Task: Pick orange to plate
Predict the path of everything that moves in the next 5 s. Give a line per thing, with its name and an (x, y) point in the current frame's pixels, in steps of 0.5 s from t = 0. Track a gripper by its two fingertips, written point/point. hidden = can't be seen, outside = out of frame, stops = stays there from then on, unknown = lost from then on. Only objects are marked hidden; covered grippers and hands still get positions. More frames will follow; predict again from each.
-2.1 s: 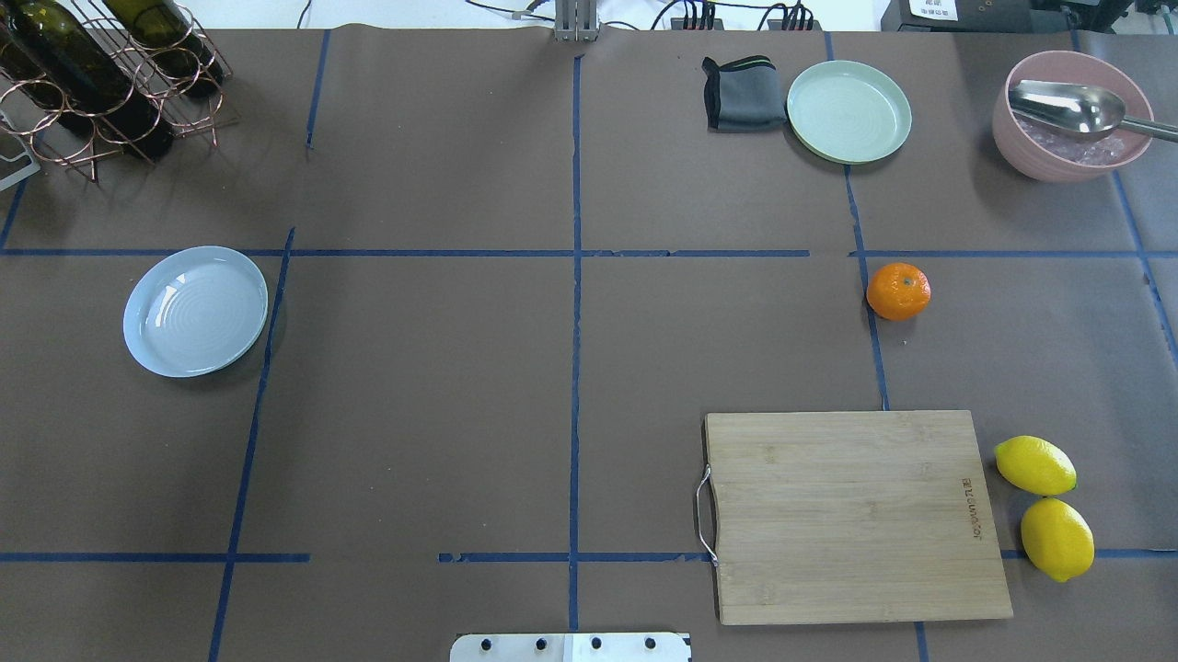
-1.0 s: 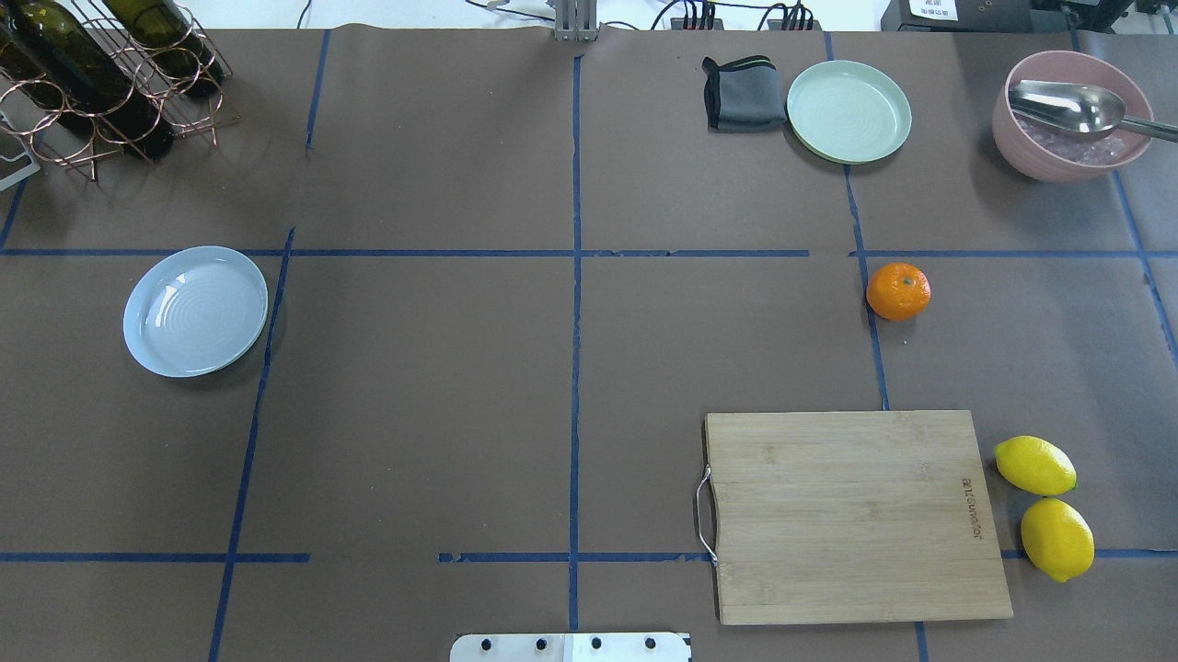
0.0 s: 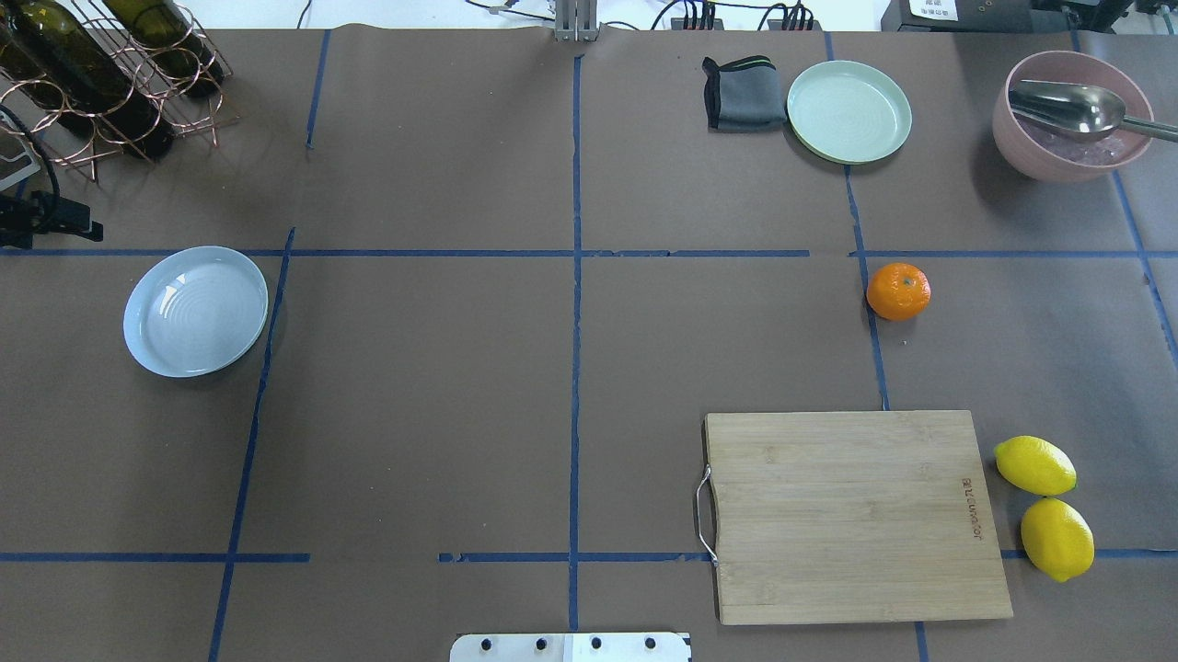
light blue plate: (195, 311) (195, 311) (195, 311) (195, 311) (198, 309) (206, 305) (206, 295) (237, 238) (356, 207) (513, 236) (559, 269)
robot's left gripper: (31, 241)/(97, 234) (108, 287)/(171, 272) (122, 301)/(184, 286) (115, 309)/(177, 293) (115, 318)/(173, 303) (142, 317)/(151, 315) (141, 319)/(144, 318) (156, 255)/(157, 254) (302, 192)/(304, 191) (468, 260)/(470, 259) (496, 296)/(498, 295)
robot's right gripper: outside outside outside outside outside outside outside (1155, 116)/outside (1075, 105)/(1143, 122) (1021, 111)/(1092, 129) (969, 119)/(1039, 140)

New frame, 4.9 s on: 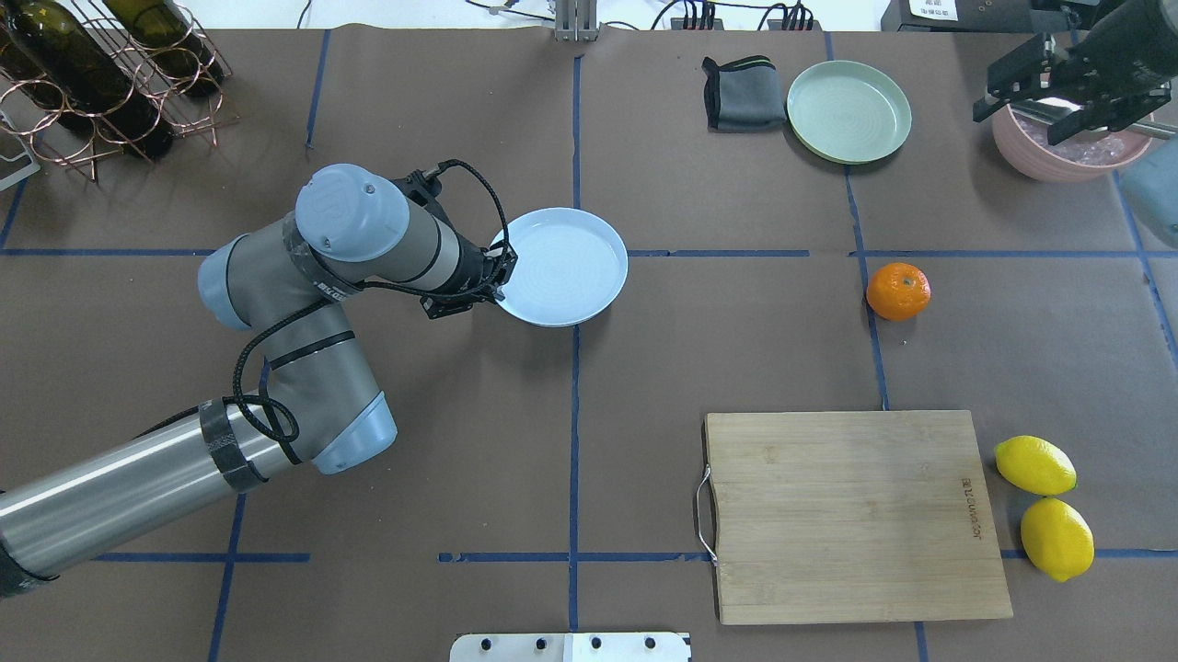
orange: (898, 291) (898, 291) (898, 291) (898, 291) (898, 291) (898, 291) (901, 292) (892, 283) (850, 235) (740, 239) (628, 244)
robot's left gripper: (495, 294)/(496, 293) (470, 281)/(504, 260) (381, 231)/(446, 206) (359, 215)/(425, 190) (353, 218)/(419, 193) (350, 220)/(416, 195) (349, 220)/(414, 195) (348, 220)/(414, 194) (344, 217)/(410, 191) (327, 214)/(394, 190) (226, 200)/(297, 193)
robot's right gripper: (979, 116)/(1049, 137) (940, 141)/(1010, 158) (893, 194)/(960, 202) (863, 247)/(927, 248) (869, 266)/(934, 267) (870, 283)/(934, 283) (868, 290)/(929, 290) (861, 282)/(912, 282) (819, 232)/(872, 236) (710, 199)/(765, 209) (589, 220)/(644, 228)

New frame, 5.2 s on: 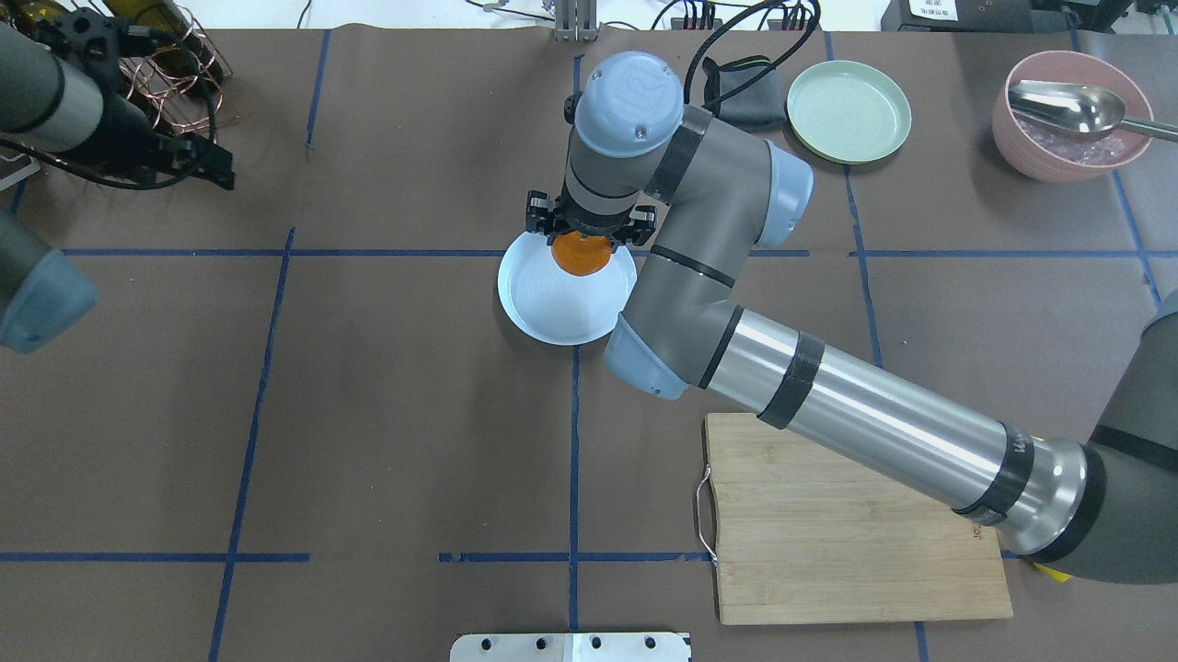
orange: (582, 246) (574, 266) (554, 266) (521, 246) stops
robot's left gripper: (159, 180)/(232, 182) (88, 154)/(162, 159) (56, 178)/(130, 184) outside/(76, 167) outside outside outside outside outside stops
robot's right gripper: (558, 238)/(613, 244) (548, 266)/(601, 271) (537, 257)/(604, 265) (569, 201)/(639, 213) (711, 168)/(784, 171) (885, 153)/(957, 145) (1036, 156)/(1106, 142) outside outside outside outside

